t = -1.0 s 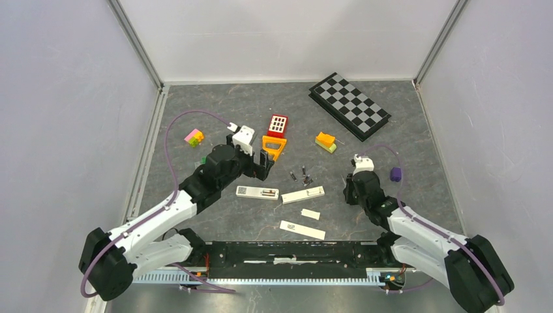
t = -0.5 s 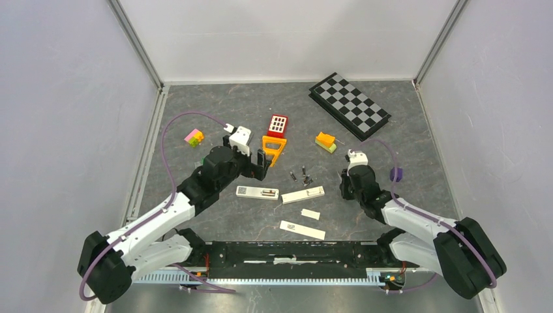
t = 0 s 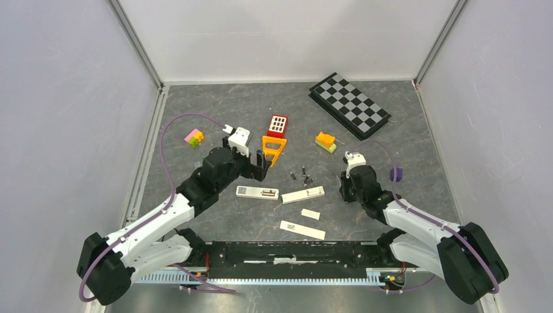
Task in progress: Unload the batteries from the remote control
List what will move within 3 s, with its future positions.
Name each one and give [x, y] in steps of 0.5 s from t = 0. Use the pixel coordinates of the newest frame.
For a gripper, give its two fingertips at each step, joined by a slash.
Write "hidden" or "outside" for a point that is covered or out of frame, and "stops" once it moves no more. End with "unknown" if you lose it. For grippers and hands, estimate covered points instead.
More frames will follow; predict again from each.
robot's left gripper: [249, 151]/[270, 160] [244, 151]/[266, 158] [237, 152]/[259, 158] [224, 149]/[246, 150] [202, 148]/[222, 139] [188, 148]/[209, 137] [183, 151]/[205, 139]
robot's right gripper: [340, 190]/[343, 189] [341, 190]/[348, 190] [341, 182]/[362, 182] [351, 174]/[375, 176] [369, 161]/[396, 164] [383, 160]/[410, 165] [373, 150]/[400, 153]

